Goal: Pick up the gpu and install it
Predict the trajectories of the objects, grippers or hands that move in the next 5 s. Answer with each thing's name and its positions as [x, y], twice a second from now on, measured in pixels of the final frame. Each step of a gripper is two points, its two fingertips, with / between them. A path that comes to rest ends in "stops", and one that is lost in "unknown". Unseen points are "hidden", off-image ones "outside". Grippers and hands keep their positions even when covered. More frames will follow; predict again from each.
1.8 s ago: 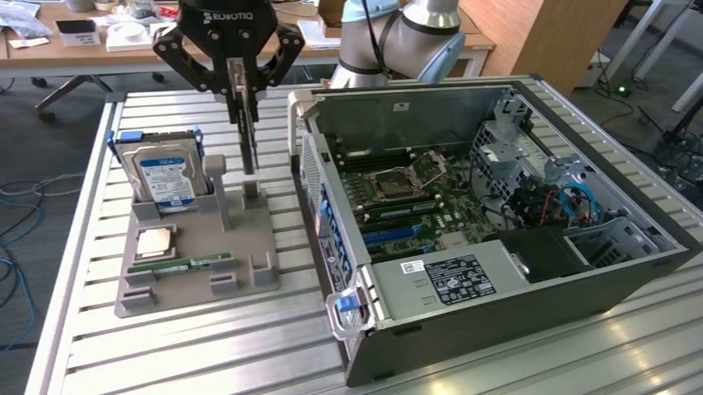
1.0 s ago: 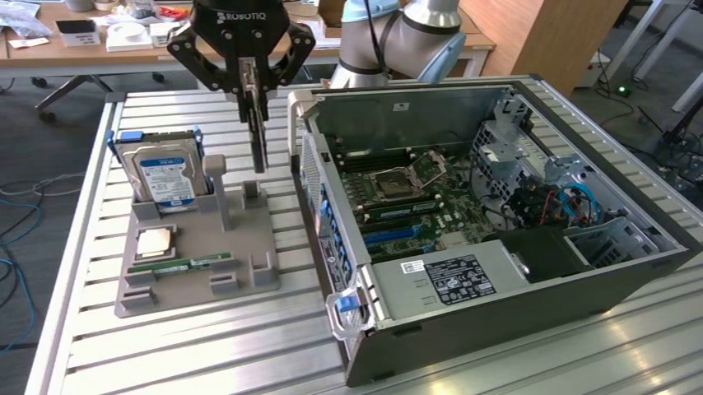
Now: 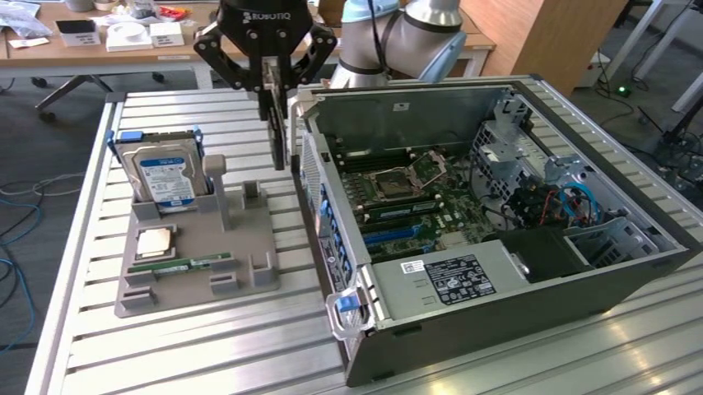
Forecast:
graphics card with black cooler: [276, 116] [291, 116] [305, 115] [318, 114] [331, 114] [345, 113] [358, 112] [371, 111] [384, 109] [398, 108] [407, 107]
gripper: [283, 116]/[269, 118] [297, 115]/[282, 116] [310, 114]/[296, 115] [324, 113]/[310, 114] [337, 111]/[323, 112] [349, 110]/[335, 111] [361, 109]/[348, 110] [375, 108]/[362, 109] [390, 106]/[377, 107] [403, 105]/[391, 106] [414, 104]/[402, 105]

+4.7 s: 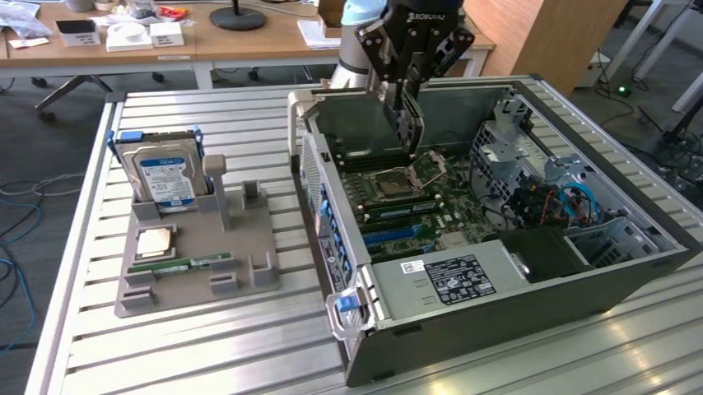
graphics card with black cooler: [403, 108] [410, 106] [418, 105] [425, 104] [432, 103] [438, 102] [439, 101] [443, 100] [446, 100] [450, 99] [454, 98]
gripper: [408, 105]/[396, 106] [418, 104]/[406, 105] [425, 103]/[413, 104] [433, 103]/[422, 104] [440, 102]/[428, 103] [446, 102]/[434, 103] [446, 102]/[434, 103] [449, 101]/[438, 102] [456, 101]/[445, 102] [462, 100]/[452, 101] [463, 100]/[452, 101]

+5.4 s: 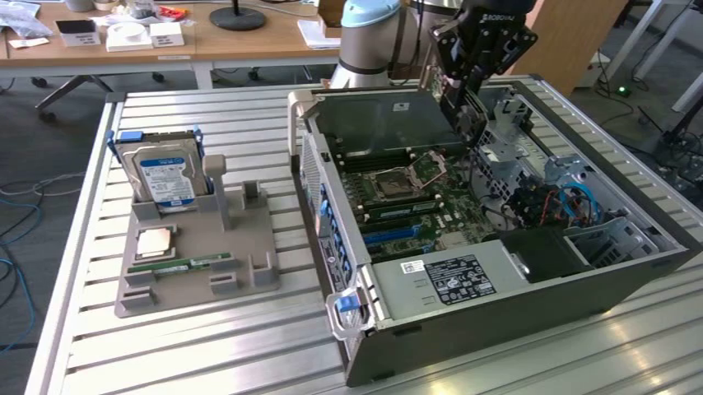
graphics card with black cooler: [457, 98] [461, 97] [464, 96] [466, 95] [468, 95] [475, 94] [484, 93] [492, 91] stops
gripper: [466, 100]/[455, 101] [472, 99]/[461, 100] [475, 99]/[465, 100] [475, 99]/[465, 100] [478, 99]/[468, 100] [486, 98]/[476, 99] [497, 97]/[486, 98] [507, 97]/[497, 97] stops

